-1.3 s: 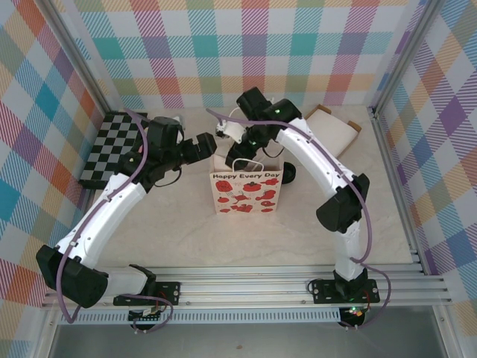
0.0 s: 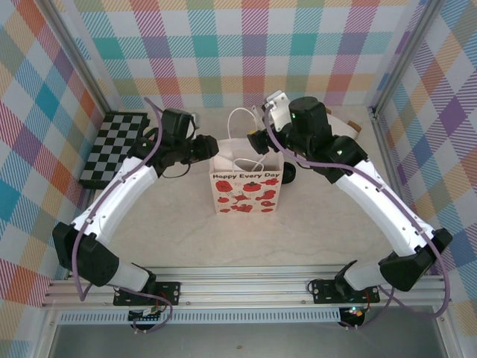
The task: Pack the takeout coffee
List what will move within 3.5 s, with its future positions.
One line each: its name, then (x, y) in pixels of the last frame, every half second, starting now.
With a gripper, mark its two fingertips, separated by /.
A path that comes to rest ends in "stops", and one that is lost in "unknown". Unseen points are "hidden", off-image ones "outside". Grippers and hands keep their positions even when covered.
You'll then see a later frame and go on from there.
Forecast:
robot's left gripper: (207, 150)/(216, 148) (214, 146)/(218, 145) (187, 147)/(205, 142) (132, 162)/(161, 148) (119, 185)/(145, 173) (135, 182)/(160, 173) (150, 183)/(174, 179) (151, 180)/(176, 178)
robot's right gripper: (252, 132)/(280, 113) (268, 131)/(299, 119) (295, 120)/(327, 122) (332, 140)/(361, 151) (336, 168)/(361, 179) (318, 169)/(343, 171) (313, 175)/(338, 174) (315, 172)/(340, 172)

